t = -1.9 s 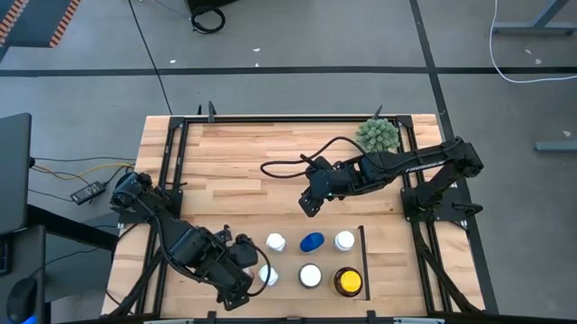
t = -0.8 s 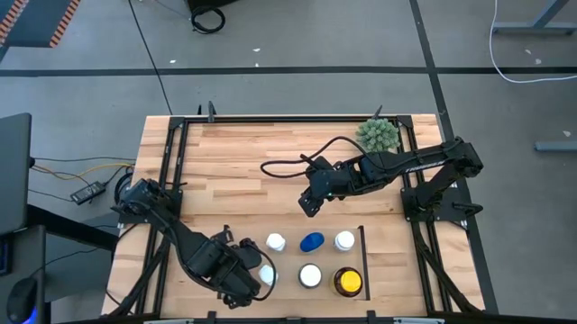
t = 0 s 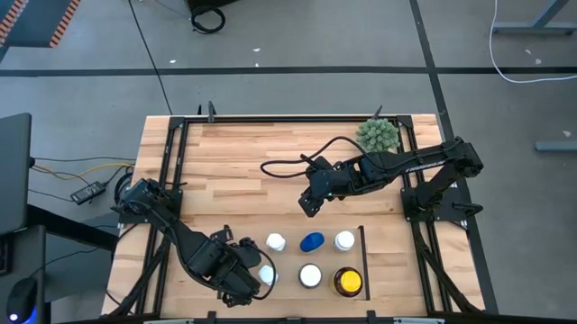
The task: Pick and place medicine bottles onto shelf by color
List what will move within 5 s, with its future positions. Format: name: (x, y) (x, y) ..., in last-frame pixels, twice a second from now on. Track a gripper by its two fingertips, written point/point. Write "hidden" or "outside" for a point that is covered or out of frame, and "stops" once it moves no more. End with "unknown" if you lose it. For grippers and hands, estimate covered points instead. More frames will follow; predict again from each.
robot's left gripper: (236, 261)/(240, 276) (235, 259)/(241, 278) (231, 259)/(237, 279) (234, 262)/(240, 282) (242, 263)/(247, 280) (259, 211)/(263, 223) (270, 188)/(270, 188) (277, 179)/(277, 179) (264, 167)/(264, 167) (235, 147)/(235, 147) (197, 129)/(196, 129)
robot's right gripper: (303, 195)/(312, 186) (303, 195)/(312, 186) (303, 195)/(312, 186) (302, 194)/(312, 185) (302, 194)/(312, 185) (293, 202)/(301, 193) (296, 201)/(299, 195) (302, 178)/(302, 178) (304, 178)/(304, 178) (304, 168)/(304, 168) (319, 162)/(319, 162)

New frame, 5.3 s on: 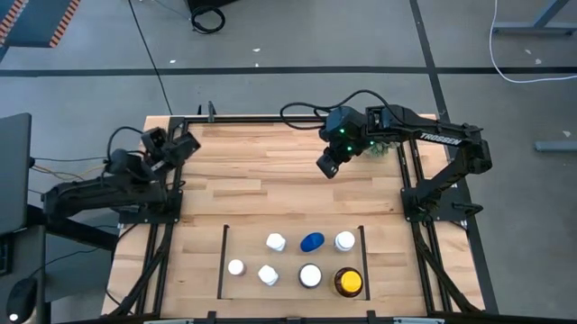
robot's left gripper: (195, 139)/(195, 139) (188, 146)/(188, 146) (190, 159)/(190, 159) (202, 166)/(202, 166) (205, 167)/(205, 169) stops
robot's right gripper: (319, 162)/(319, 162) (320, 160)/(320, 160) (319, 165)/(319, 165) (316, 163)/(316, 163) (323, 163)/(323, 163) (336, 164)/(336, 164) (342, 174)/(342, 174) (345, 178)/(345, 178) (346, 181)/(346, 181) (352, 183)/(352, 183) (356, 184)/(356, 184)

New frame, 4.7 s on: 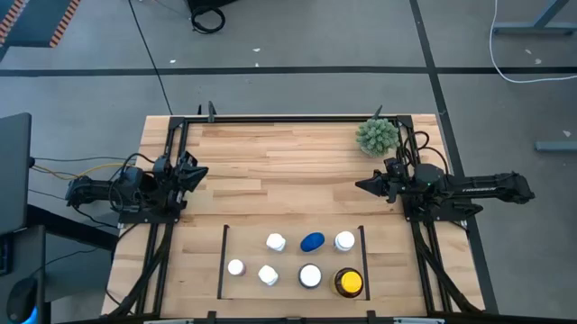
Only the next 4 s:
robot's right gripper: (355, 183)/(355, 183) (356, 184)/(356, 184) (358, 192)/(358, 192) (360, 201)/(360, 201) (375, 189)/(375, 189) (412, 176)/(412, 176) stops

